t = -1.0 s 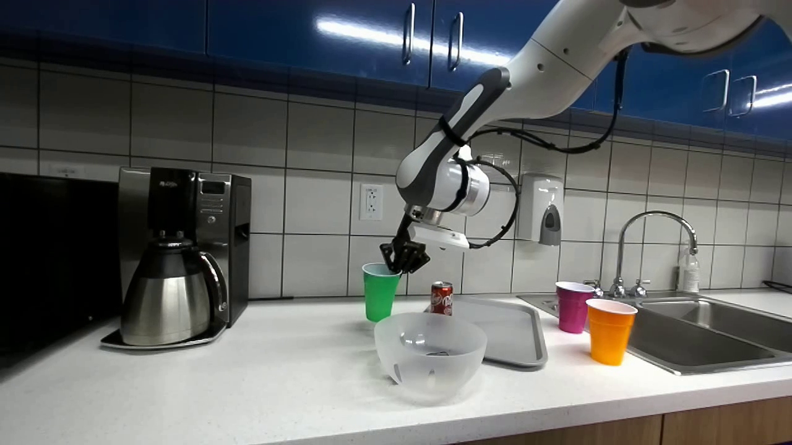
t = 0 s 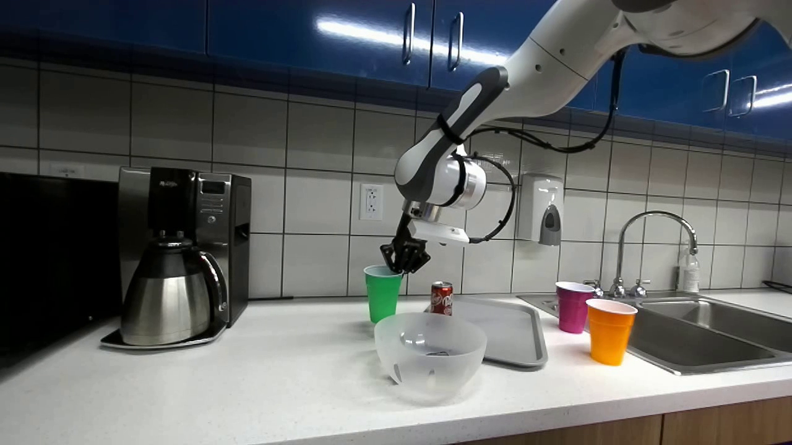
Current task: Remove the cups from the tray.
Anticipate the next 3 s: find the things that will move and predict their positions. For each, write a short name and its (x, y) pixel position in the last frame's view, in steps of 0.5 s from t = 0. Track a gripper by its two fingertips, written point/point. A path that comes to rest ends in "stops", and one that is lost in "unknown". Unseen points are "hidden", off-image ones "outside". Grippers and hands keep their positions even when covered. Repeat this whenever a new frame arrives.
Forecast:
green plastic cup: (382, 293) (381, 302) (382, 308) stops
gripper: (395, 286)/(394, 286) (400, 285)/(389, 285) (409, 282)/(381, 281) (410, 281)/(379, 279) (409, 281)/(378, 278) (417, 277)/(387, 274) (417, 277)/(387, 274)

